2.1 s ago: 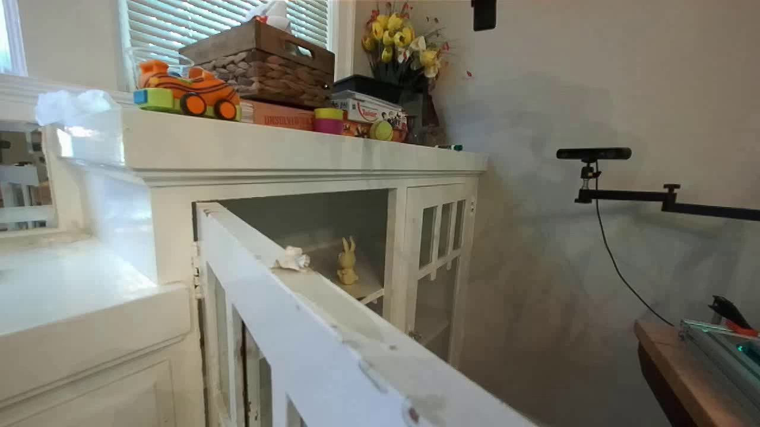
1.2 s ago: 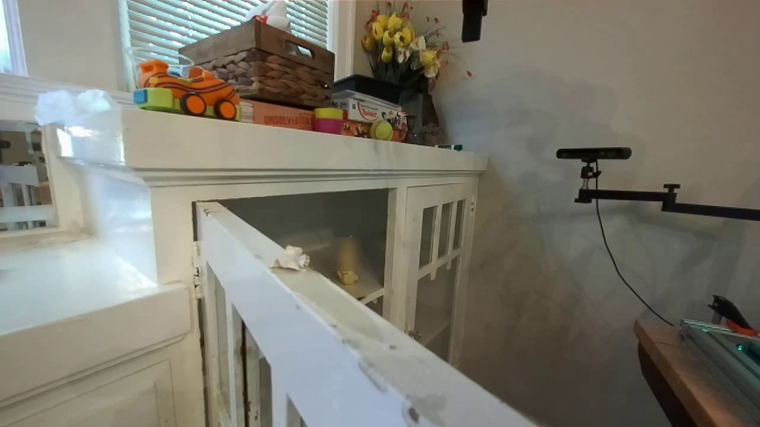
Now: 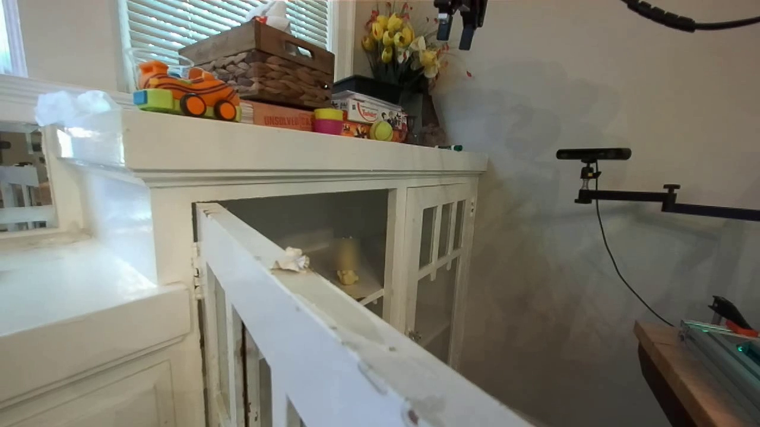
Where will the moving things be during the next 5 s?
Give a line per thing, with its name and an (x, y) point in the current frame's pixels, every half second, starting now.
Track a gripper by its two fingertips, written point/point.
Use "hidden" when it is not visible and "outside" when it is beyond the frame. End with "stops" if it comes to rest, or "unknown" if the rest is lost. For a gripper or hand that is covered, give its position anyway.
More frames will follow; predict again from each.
gripper: (464, 49)/(444, 41) (436, 39)/(424, 32) (423, 51)/(421, 46) (421, 53)/(419, 49) (414, 42)/(424, 44) (416, 50)/(429, 57) (406, 50)/(420, 57) (403, 58)/(419, 66) (394, 63)/(409, 72) (385, 73)/(399, 83) (380, 81)/(394, 91)

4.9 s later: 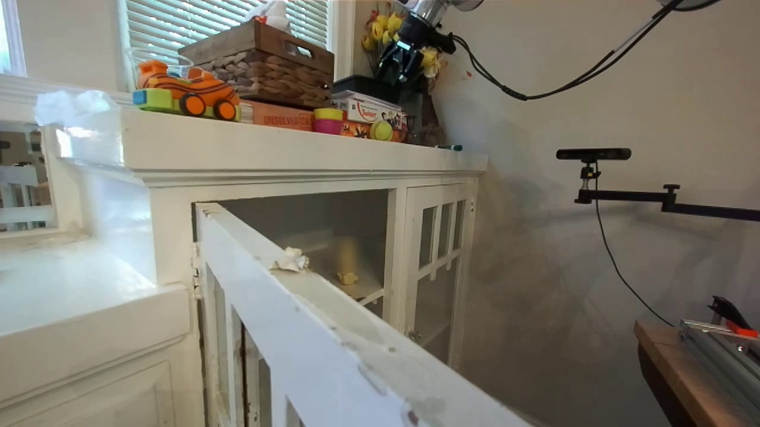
black plastic tray: (368, 90) (368, 90) (368, 90) (369, 89) (373, 83) (388, 77) (414, 77) (432, 90) (450, 101) (467, 109) (483, 115)
gripper: (381, 79)/(395, 89) (378, 90)/(388, 97) (380, 95)/(382, 96) (381, 94)/(383, 95) (382, 86)/(384, 87) (399, 76)/(400, 77) (425, 72)/(427, 72) (439, 86)/(440, 86) (452, 94)/(452, 94) (469, 105)/(469, 105) (485, 111)/(485, 111)

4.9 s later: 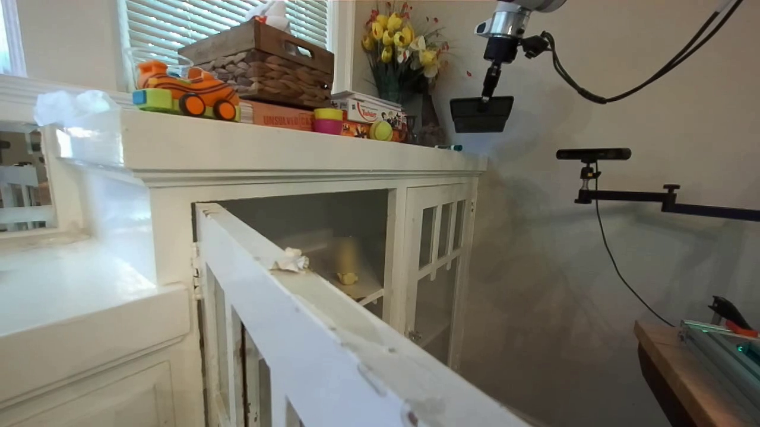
black plastic tray: (481, 114) (494, 123) (487, 129) (474, 132) (466, 130) (469, 122) (477, 122) (472, 128) (458, 132) (453, 135) (448, 139)
green-capped marker: (450, 147) (450, 147) (450, 147) (440, 146) (430, 145) (425, 145) stops
gripper: (483, 111)/(483, 111) (496, 120)/(496, 120) (489, 127)/(488, 127) (474, 130)/(474, 130) (469, 130)/(470, 130) (471, 118)/(472, 119) (480, 122)/(480, 123) (473, 128)/(473, 129) (459, 131)/(458, 132) (451, 135)/(451, 136) (449, 138)/(449, 139)

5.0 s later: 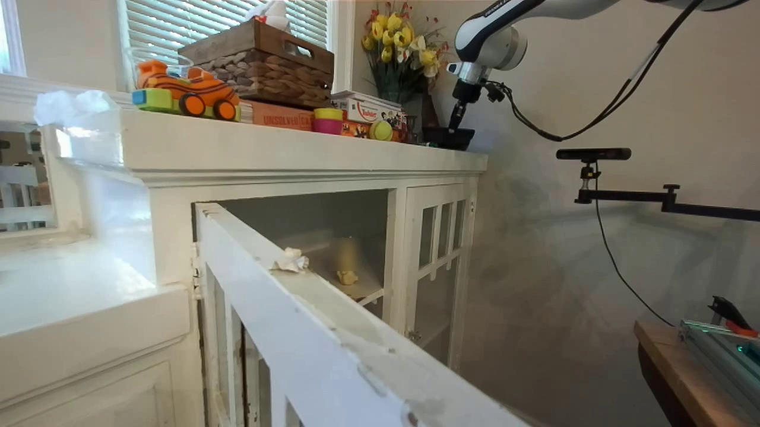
gripper: (449, 138)/(449, 139) (448, 139)/(448, 140) (447, 141)/(447, 142) (446, 134)/(445, 138) (443, 100)/(445, 103) (436, 65)/(446, 56) (429, 84)/(444, 70) (432, 94)/(442, 83) (443, 117)/(438, 111) (455, 132)/(442, 128) (455, 139)/(445, 135)

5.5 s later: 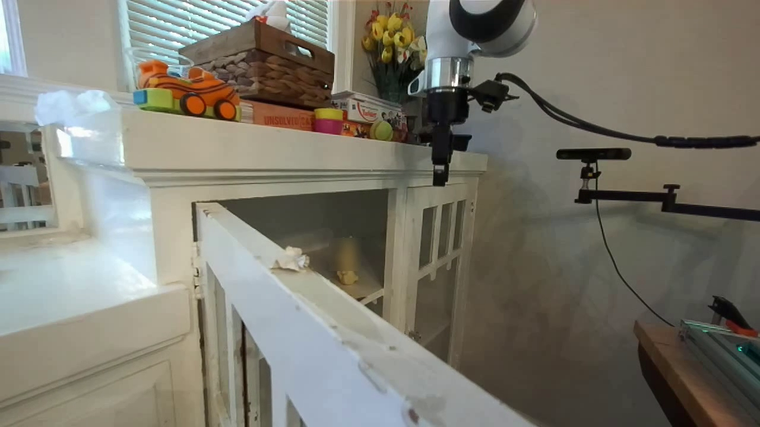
gripper: (443, 181)/(440, 186) (441, 216)/(439, 228) (447, 233)/(443, 248) (441, 241)/(439, 260) (423, 251)/(424, 277) (404, 244)/(405, 274) (401, 245)/(406, 275) (399, 243)/(412, 273) (393, 246)/(405, 278) (399, 260)/(401, 293) (399, 260)/(390, 292)

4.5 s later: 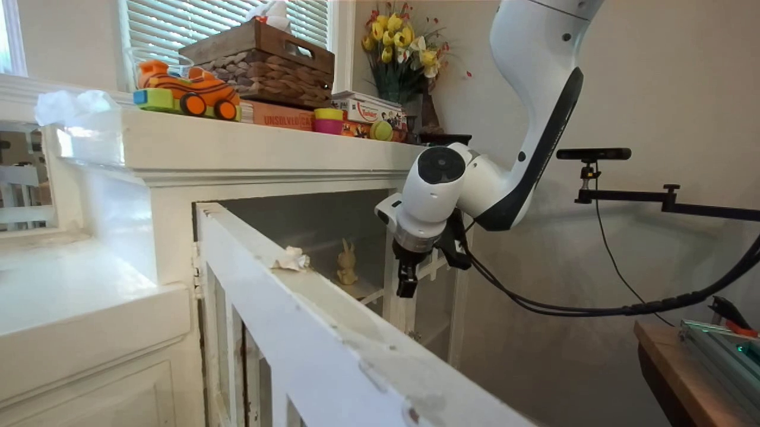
gripper: (399, 260)/(400, 293) (399, 260)/(389, 291) (396, 262)/(383, 292) (397, 255)/(381, 283) (395, 269)/(372, 295) (396, 262)/(366, 280) (390, 258)/(360, 275) (388, 258)/(359, 274) (389, 258)/(359, 273) (383, 251)/(353, 264) (378, 251)/(348, 264)

